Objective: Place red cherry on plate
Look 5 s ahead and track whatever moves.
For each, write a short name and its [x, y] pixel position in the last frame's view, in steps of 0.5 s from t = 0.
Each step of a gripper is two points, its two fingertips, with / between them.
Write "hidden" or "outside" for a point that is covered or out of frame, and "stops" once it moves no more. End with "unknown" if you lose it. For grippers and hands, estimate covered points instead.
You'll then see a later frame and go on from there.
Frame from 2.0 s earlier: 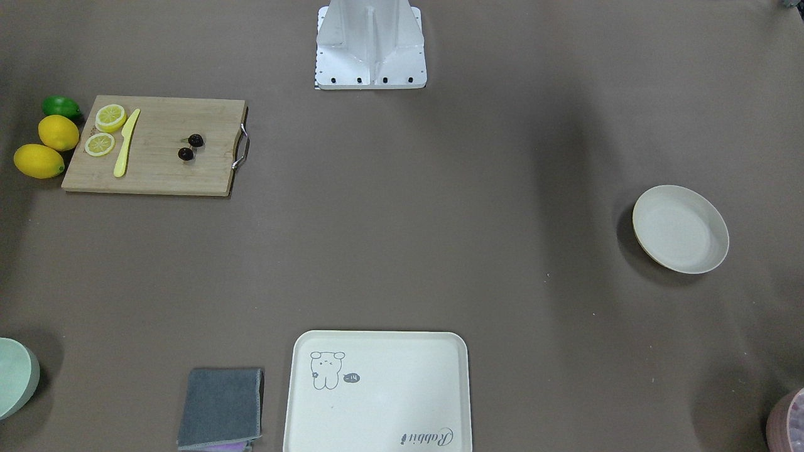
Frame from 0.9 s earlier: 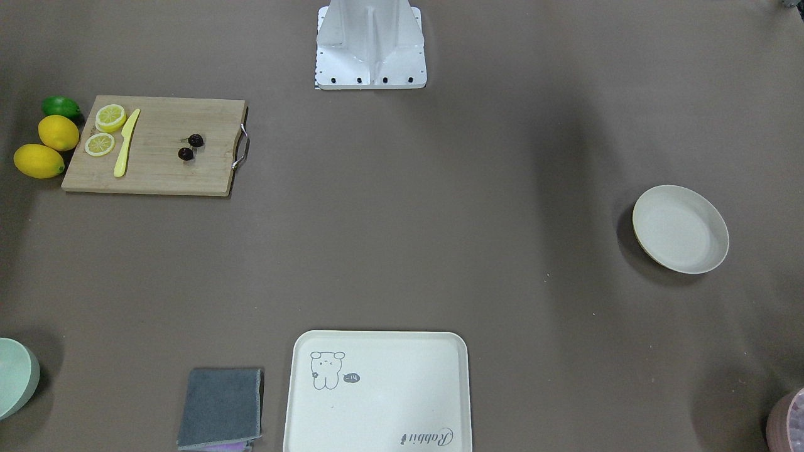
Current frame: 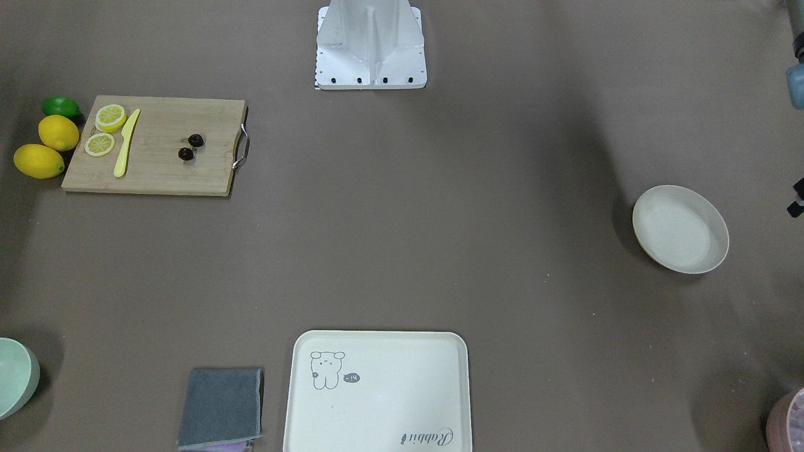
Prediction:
round cream plate: [681, 229] [681, 229] [680, 229] [675, 230] [671, 240] [616, 261] [507, 268] [448, 248] [389, 228] [374, 225] [372, 227]
robot's left gripper: outside/[795, 212] [753, 230]/[714, 224] [734, 229]/[699, 223] [716, 228]/[711, 227] [718, 240]/[716, 240] [696, 269]/[695, 269] [560, 262]/[558, 261] [453, 227]/[451, 227] [426, 220]/[424, 220] [430, 226]/[416, 226] [531, 259]/[489, 259]

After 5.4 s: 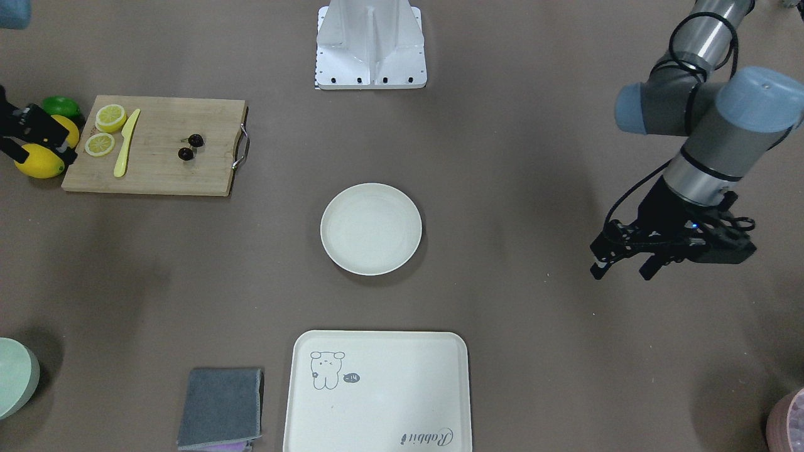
pair of dark red cherries: [191, 147] [191, 147] [191, 147] [191, 147] [191, 148] [189, 149] [242, 168] [302, 188] [344, 207] [355, 214] [358, 217]
robot's left gripper: [641, 277]/[595, 276] [696, 279]/[646, 274] [706, 274]/[657, 269] [706, 274]/[657, 268] [706, 273]/[657, 268] [707, 272]/[659, 266] [709, 272]/[661, 267] [715, 270]/[667, 266] [719, 268]/[672, 265] stops
robot's right gripper: [75, 162]/[30, 160] [168, 159]/[128, 156] [191, 148]/[152, 145] [198, 153]/[161, 150] [191, 158]/[176, 157] [185, 159]/[176, 158] [205, 166]/[196, 165] [297, 198]/[286, 197] [346, 222]/[335, 221] [359, 227]/[349, 226] [381, 228]/[346, 225]

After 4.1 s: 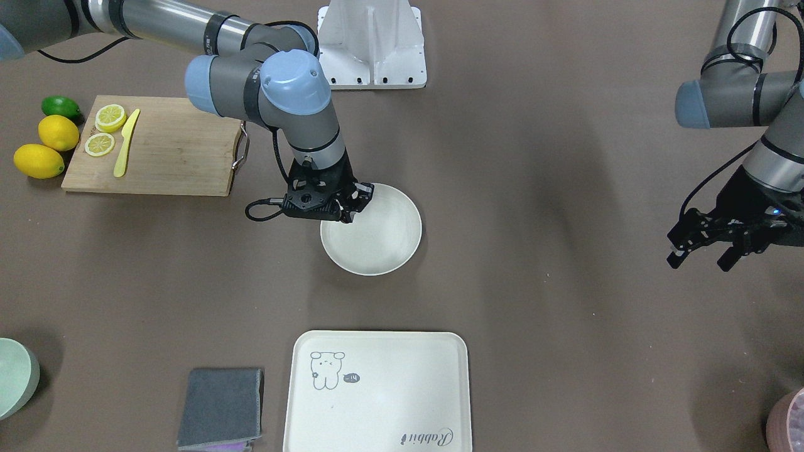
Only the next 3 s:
robot's left gripper: [720, 268]/[672, 265] [720, 269]/[673, 266] [724, 266]/[677, 264] [776, 256]/[727, 253] outside outside outside
robot's right gripper: [351, 224]/[341, 223] [362, 228]/[351, 227] [380, 230]/[340, 226] [277, 245]/[227, 240] [54, 230]/outside outside outside

